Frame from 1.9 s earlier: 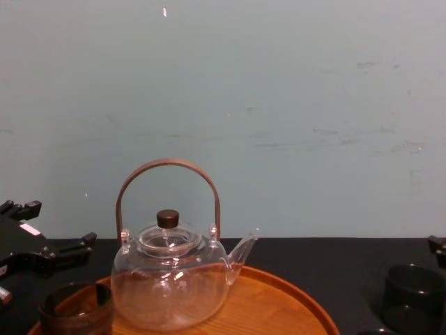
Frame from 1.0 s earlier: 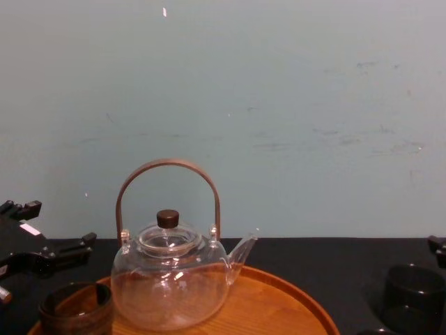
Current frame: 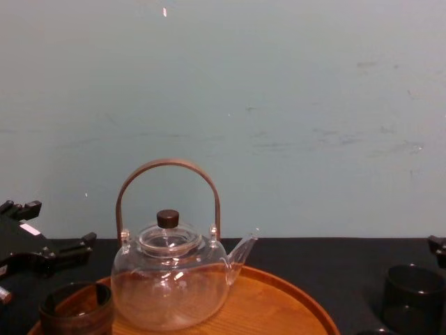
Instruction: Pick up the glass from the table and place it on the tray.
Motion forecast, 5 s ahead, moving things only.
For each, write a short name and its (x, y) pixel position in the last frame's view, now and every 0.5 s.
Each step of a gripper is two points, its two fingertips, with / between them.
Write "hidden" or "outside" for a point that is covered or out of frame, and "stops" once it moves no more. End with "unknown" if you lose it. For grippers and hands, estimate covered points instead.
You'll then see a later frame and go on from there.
right gripper: (431, 244)/(445, 220) (432, 245)/(445, 221) outside outside outside outside outside (394, 334)/(430, 332) (382, 334)/(418, 333) (367, 334)/(403, 333) (359, 334)/(395, 334)

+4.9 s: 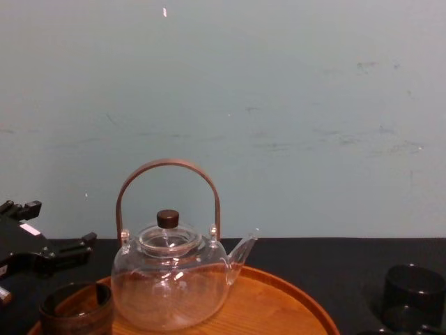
dark tinted glass: (382, 334) (382, 334) (383, 333) (400, 328) (385, 307) (323, 300) (269, 315) (251, 324) (241, 330) (244, 332) (244, 334)
right gripper: (360, 334)/(395, 334) (358, 334)/(392, 334) (358, 334)/(391, 334) (373, 334)/(405, 328) (356, 324)/(390, 286) (293, 324)/(328, 276) (241, 334)/(276, 297) (226, 334)/(260, 315) (217, 334)/(251, 330) (221, 334)/(254, 334) (221, 334)/(255, 334)

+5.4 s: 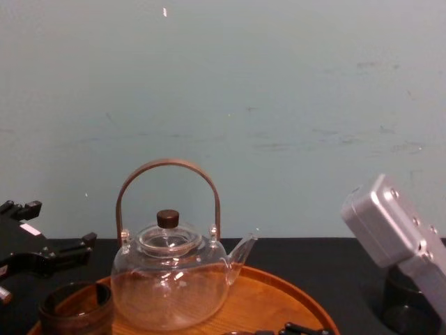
dark tinted glass: (414, 299) (414, 299) (414, 299) (414, 299) (414, 299) (414, 299) (414, 299) (412, 299) (408, 299) (408, 299) (400, 296)
right gripper: (219, 334)/(256, 334) (240, 334)/(279, 334) (310, 328)/(350, 311) (380, 321)/(422, 287) (425, 308)/(445, 273) (420, 299)/(445, 266) (405, 297)/(439, 266) (390, 296)/(428, 268) (380, 295)/(416, 271) (380, 296)/(415, 272) (372, 293)/(408, 269)

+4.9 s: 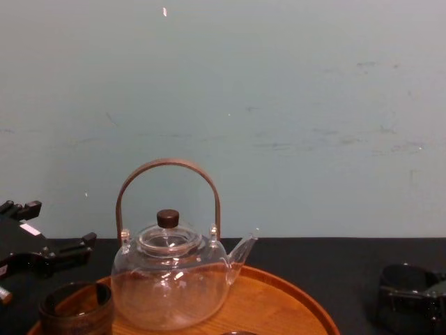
dark tinted glass: (408, 299) (367, 285) (327, 272) (279, 282) (266, 289) (268, 296) (271, 302) (273, 308) (270, 312) stops
right gripper: (380, 295)/(415, 272) (341, 282)/(380, 259) (301, 269)/(344, 245) (254, 280)/(298, 253) (240, 288)/(283, 261) (242, 296)/(284, 268) (245, 303)/(286, 274) (247, 308)/(289, 279) (246, 308)/(291, 278) (254, 308)/(298, 276) (305, 310)/(343, 275)

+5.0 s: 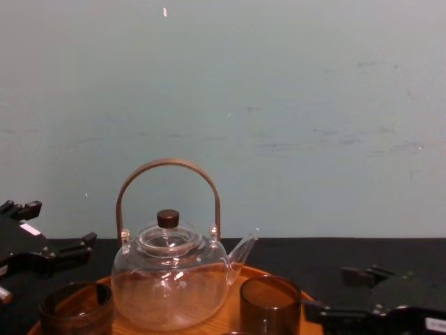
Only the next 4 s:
right gripper: (305, 310)/(343, 275) (370, 269)/(411, 242) (409, 242)/(445, 217) (413, 246)/(445, 222) stops

